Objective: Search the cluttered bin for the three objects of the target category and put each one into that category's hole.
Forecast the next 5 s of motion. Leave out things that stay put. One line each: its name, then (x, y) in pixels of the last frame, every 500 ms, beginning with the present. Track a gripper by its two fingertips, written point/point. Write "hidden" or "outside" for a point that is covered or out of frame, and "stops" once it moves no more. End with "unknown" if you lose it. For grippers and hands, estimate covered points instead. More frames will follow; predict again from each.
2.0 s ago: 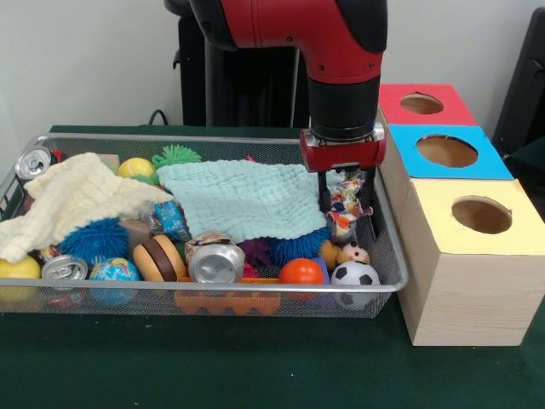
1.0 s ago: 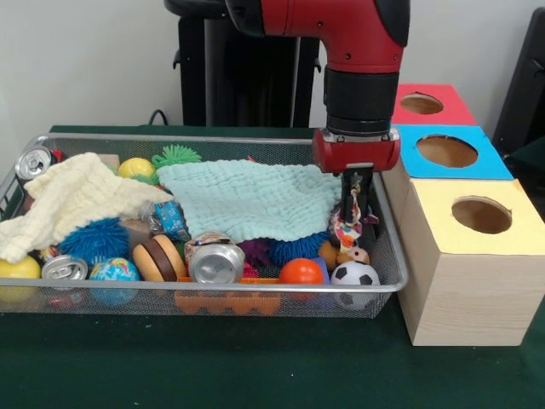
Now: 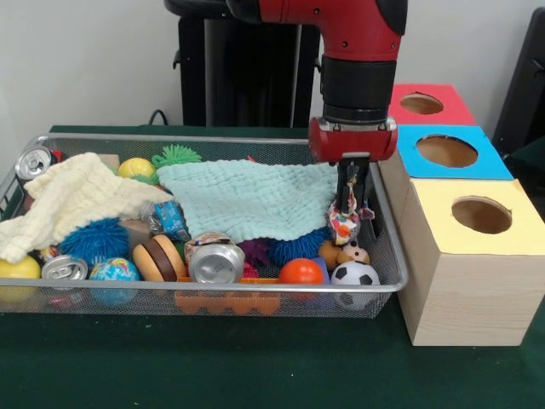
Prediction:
crumpled multicolored paper: (348, 212) (340, 146) (350, 91) (411, 66) (455, 77) (453, 118) (454, 164) (470, 196) (487, 207) (492, 210) (492, 211)
gripper: (345, 214)/(345, 214) (334, 149)/(334, 149) (338, 88)/(337, 88) (404, 59)/(404, 59) (459, 67)/(459, 67) (451, 110)/(451, 110) (452, 158)/(452, 158) (465, 192)/(465, 192) (491, 217)/(491, 217) (499, 227)/(499, 227) (502, 229)/(496, 229)

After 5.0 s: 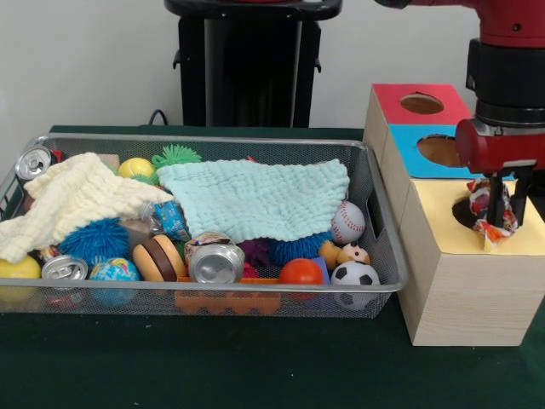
gripper: (499, 228)/(498, 228) (519, 229)/(484, 232) (521, 229)/(486, 233) (515, 202)/(478, 205) (527, 94)/(486, 97) outside/(505, 34) (513, 41)/(513, 41) (501, 57)/(501, 57) (491, 103)/(491, 103) (470, 147)/(470, 147) (473, 159)/(473, 159)

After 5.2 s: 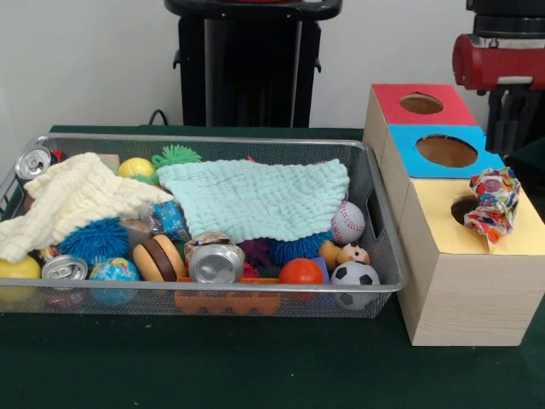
crumpled multicolored paper: (495, 205) (495, 205) (494, 206) (487, 210) (478, 214) hidden hidden hidden hidden hidden hidden
gripper: (499, 150)/(499, 150) (520, 144)/(520, 144) (510, 166)/(510, 166) (493, 195)/(493, 195) (468, 234)/(468, 234) (455, 272)/(455, 272) (459, 271)/(458, 271) (464, 270)/(457, 270) (459, 267)/(459, 267) (457, 259)/(457, 259) (467, 190)/(467, 190)

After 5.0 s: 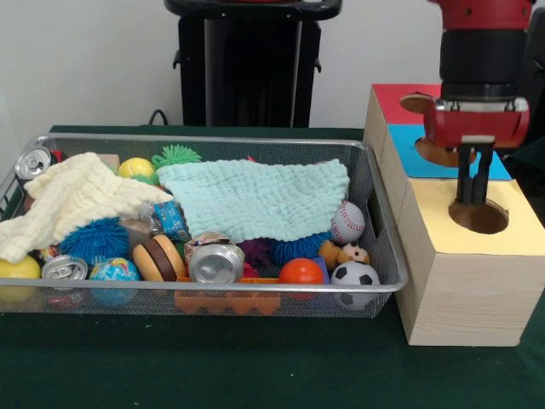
gripper: (464, 206)/(464, 206) (486, 153)/(486, 153) (430, 116)/(430, 116) (286, 144)/(286, 144) (299, 165)/(285, 164) (326, 176)/(292, 176) (326, 180)/(291, 182) (257, 153)/(222, 155) (258, 139)/(224, 142) (270, 136)/(237, 140) (231, 137)/(195, 140)

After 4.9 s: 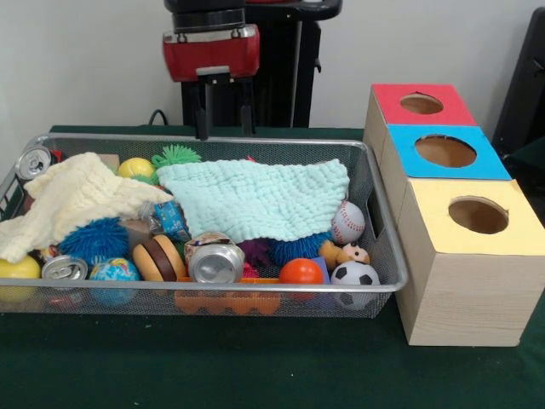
gripper: (249, 135)/(215, 139) (211, 144)/(174, 148) (187, 178)/(147, 186) (173, 214)/(132, 229) (145, 232)/(104, 250) (128, 245)/(87, 264) (93, 245)/(53, 263) (25, 227)/outside (2, 213)/outside (30, 212)/outside (63, 222)/(23, 233)

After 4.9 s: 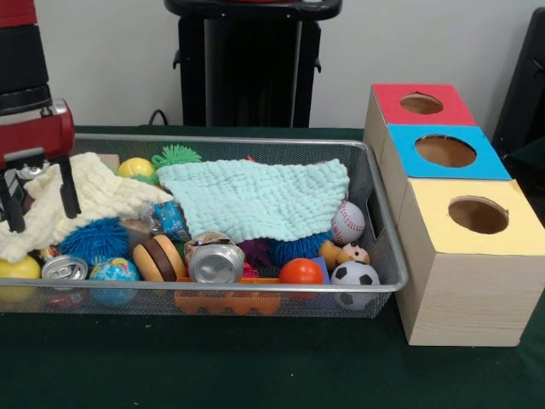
gripper: (62, 221)/(21, 232) (100, 238)/(63, 251) (115, 244)/(80, 258) (105, 239)/(70, 252) (74, 215)/(40, 227) (72, 205)/(39, 216) (85, 204)/(54, 215) (91, 205)/(59, 217) (78, 198)/(46, 210) (70, 196)/(38, 207) (58, 198)/(25, 208)

